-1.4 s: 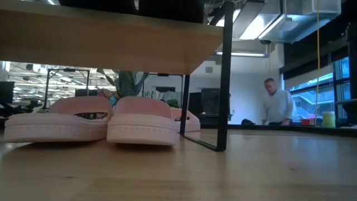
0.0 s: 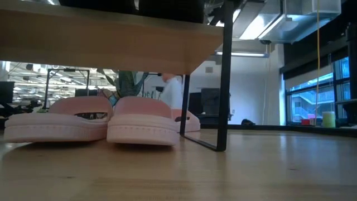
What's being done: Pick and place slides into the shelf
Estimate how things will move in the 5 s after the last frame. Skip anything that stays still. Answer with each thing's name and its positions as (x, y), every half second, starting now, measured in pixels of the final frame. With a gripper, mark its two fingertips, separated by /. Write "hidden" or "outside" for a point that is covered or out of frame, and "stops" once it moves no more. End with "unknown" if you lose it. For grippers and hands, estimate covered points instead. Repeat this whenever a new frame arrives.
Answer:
black robot gripper: outside outside (196, 35)/(200, 39) (198, 38)/(201, 43) (200, 44)/(203, 49) (205, 62)/(207, 54) (204, 69)/(209, 56) (194, 82)/(203, 86) (188, 97)/(198, 103) (184, 112)/(195, 116) (184, 116)/(190, 118)

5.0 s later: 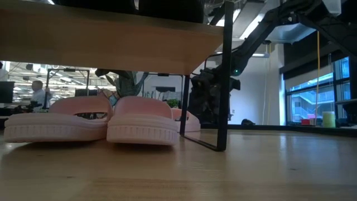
pink slide sandal: (177, 120) (180, 113) (183, 105) (189, 84) hidden hidden hidden hidden hidden hidden hidden
black robot gripper: (184, 116)/(190, 118) (186, 103)/(191, 105) (187, 91)/(193, 93) (193, 63)/(198, 65) outside outside outside outside outside outside outside

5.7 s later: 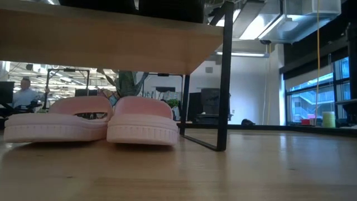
pink slide sandal: hidden hidden hidden hidden hidden hidden (10, 25) (10, 65) (7, 108) (8, 120) (10, 122)

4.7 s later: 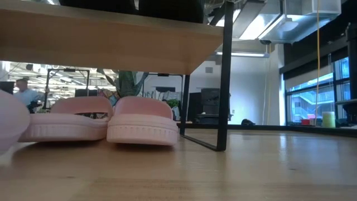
pink slide sandal: (8, 122) (10, 123) (12, 123) (10, 128) (9, 132) (8, 134) (8, 134) (8, 134) (11, 133) stops

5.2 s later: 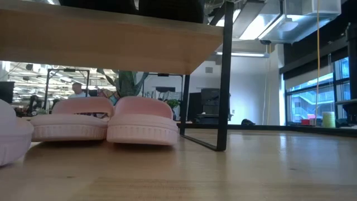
pink slide sandal: (11, 133) (11, 133) (10, 133) (7, 131) (3, 128) (4, 127) (6, 125) (7, 125) (7, 125) (7, 125) (11, 120)

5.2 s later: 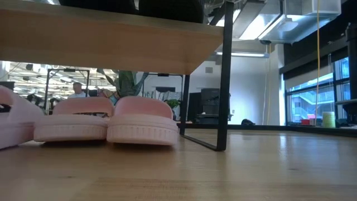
wooden shoe shelf with black metal frame: (114, 49) (114, 49) (114, 49) (114, 49) (114, 49) (113, 49) (110, 49) (108, 47) (104, 42) (102, 41) (98, 40)

